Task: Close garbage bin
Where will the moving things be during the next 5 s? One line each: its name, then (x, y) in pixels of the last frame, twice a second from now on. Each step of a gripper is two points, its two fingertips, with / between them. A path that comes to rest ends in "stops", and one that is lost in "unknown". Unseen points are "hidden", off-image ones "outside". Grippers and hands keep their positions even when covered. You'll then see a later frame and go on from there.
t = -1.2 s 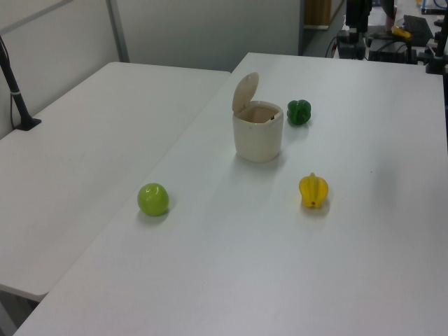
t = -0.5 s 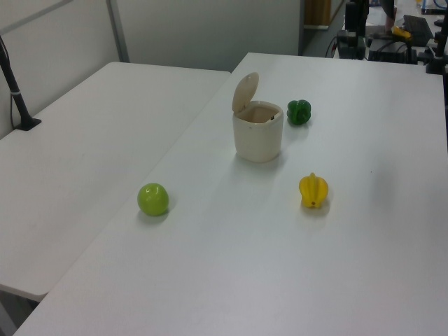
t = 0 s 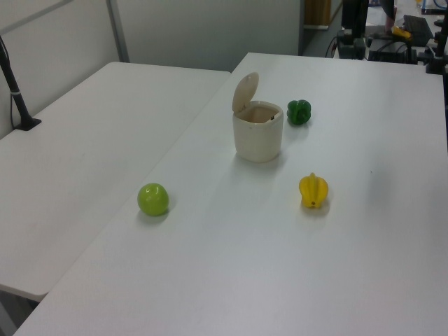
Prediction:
gripper: (356, 39)/(348, 45) (353, 43)/(348, 48) (345, 45)/(342, 47) (332, 48)/(331, 48) (320, 51)/(320, 51) (312, 53)/(312, 53) (298, 57)/(298, 57) (271, 60)/(270, 60) (261, 57)/(260, 57) (249, 57)/(249, 57) (240, 67)/(240, 67)

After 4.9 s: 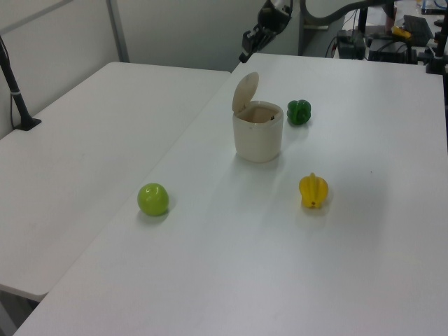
gripper: (242, 61)/(242, 61) (239, 79)/(239, 79) (255, 96)/(255, 96) (261, 107)/(261, 107) (265, 112)/(265, 112) (265, 113)/(265, 113) (264, 112)/(264, 112) (272, 102)/(272, 102) (297, 89)/(296, 89) (332, 65)/(331, 65) (352, 63)/(348, 67)

